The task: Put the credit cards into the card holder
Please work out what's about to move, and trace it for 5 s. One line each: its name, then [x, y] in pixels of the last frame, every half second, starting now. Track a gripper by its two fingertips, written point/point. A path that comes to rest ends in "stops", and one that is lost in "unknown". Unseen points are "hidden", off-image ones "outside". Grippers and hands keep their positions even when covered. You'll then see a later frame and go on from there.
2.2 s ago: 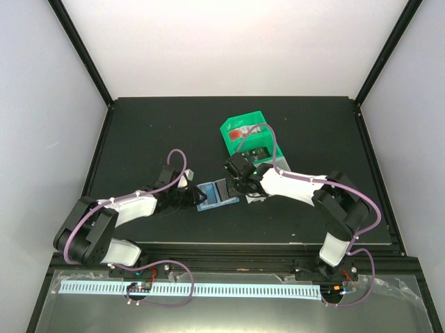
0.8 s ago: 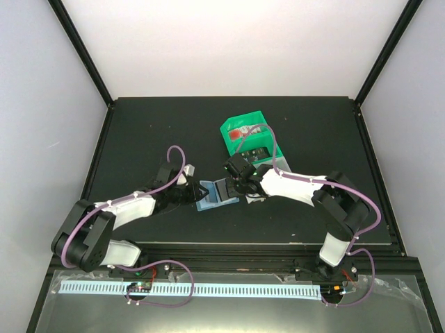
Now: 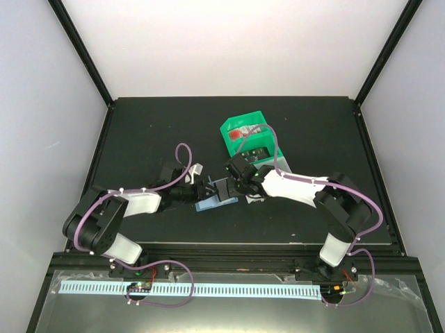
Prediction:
dark credit card with black stripe: [255, 155] [245, 160] [226, 170] [212, 178] [214, 178] [212, 181] [210, 185] [207, 188] [209, 188] [212, 187] [217, 189]
robot's left gripper: [213, 193]/[218, 191] [218, 190]/[224, 188] [206, 184]/[217, 182] [207, 186]/[212, 185] [209, 182]/[209, 182] [206, 181]/[207, 181] [199, 191]/[199, 191] [203, 192]/[203, 192] [205, 190]/[205, 190] [207, 190]/[207, 190] [212, 193]/[213, 193]
robot's right gripper: [234, 188]/[234, 188] [236, 186]/[236, 186] [225, 181]/[225, 181] [215, 181]/[215, 181] [218, 179]/[218, 179] [216, 180]/[219, 180] [223, 185]/[231, 185] [238, 190]/[249, 188] [232, 190]/[243, 189] [230, 194]/[236, 193] [230, 194]/[236, 193]

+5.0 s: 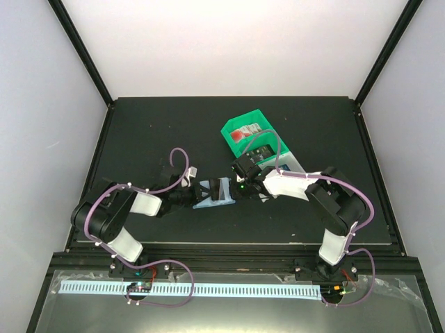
robot's left gripper: [212, 193]/[213, 193] [216, 194]/[217, 194] [217, 195]/[220, 194] [204, 197]/[218, 194] [184, 198]/[204, 193] [196, 195]/[211, 188] [207, 195]/[219, 191] [211, 194]/[221, 191] [214, 193]/[220, 191] [216, 194]/[220, 192] [203, 196]/[214, 192]
robot's right gripper: [230, 194]/[236, 193] [230, 194]/[236, 193] [230, 194]/[235, 193] [229, 193]/[235, 193] [228, 194]/[237, 193] [227, 195]/[235, 194] [221, 197]/[229, 196] [226, 192]/[236, 192] [225, 190]/[232, 189] [227, 197]/[230, 196] [227, 196]/[229, 196]

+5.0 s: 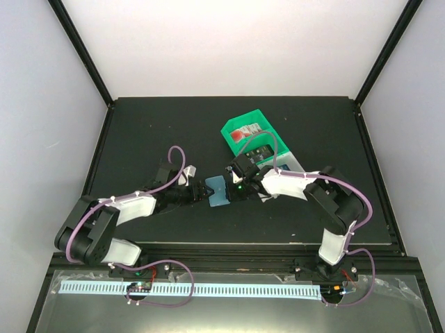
blue card holder: [218, 191] [217, 191] [216, 190] [216, 191] [214, 196] stops
robot's left gripper: [203, 196]/[214, 192] [207, 197]/[217, 193] [210, 196]/[216, 193] [210, 196]/[214, 194] [207, 203]/[212, 202] [205, 205]/[210, 203] [204, 204]/[207, 202] [205, 203]/[207, 202] [200, 204]/[208, 200] [199, 205]/[203, 203] [199, 205]/[204, 203]
robot's right gripper: [227, 196]/[229, 196] [225, 196]/[227, 196] [222, 197]/[224, 197] [223, 193]/[232, 192] [228, 196]/[235, 190] [223, 203]/[227, 196] [222, 194]/[225, 190] [225, 180]/[233, 177] [218, 181]/[231, 179] [215, 190]/[227, 187] [219, 189]/[228, 186]

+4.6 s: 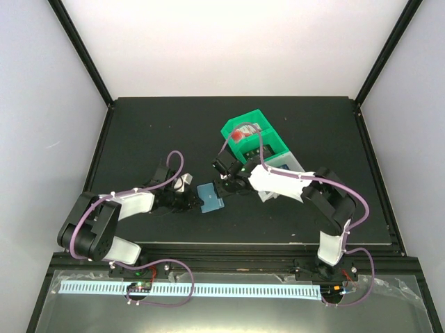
robot's right gripper: [216, 191]/[228, 187] [219, 188]/[228, 185] [223, 186]/[231, 184] [225, 184]/[230, 182] [218, 187]/[225, 185] [221, 186]/[225, 185] [224, 186]/[224, 186] [217, 191]/[217, 191] [216, 192]/[216, 192] [214, 191]/[215, 191] [212, 192]/[217, 191]

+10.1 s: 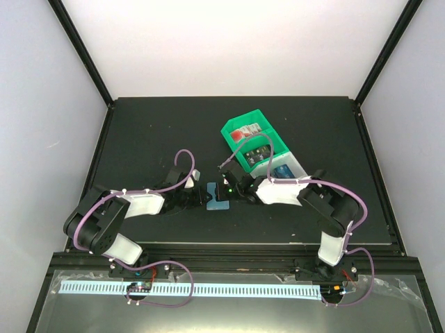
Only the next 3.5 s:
robot's left gripper: [207, 199]/[211, 198] [207, 199]/[211, 198] [207, 199]/[211, 197] [207, 199]/[212, 197] [208, 198]/[212, 197] [208, 198]/[213, 196] [195, 195]/[209, 193] [158, 164]/[183, 164]
robot's right gripper: [216, 192]/[216, 192] [217, 192]/[217, 192] [218, 193]/[218, 193] [218, 193]/[218, 193] [218, 195]/[218, 195] [217, 197]/[217, 197] [225, 177]/[235, 176] [283, 160]/[310, 162]

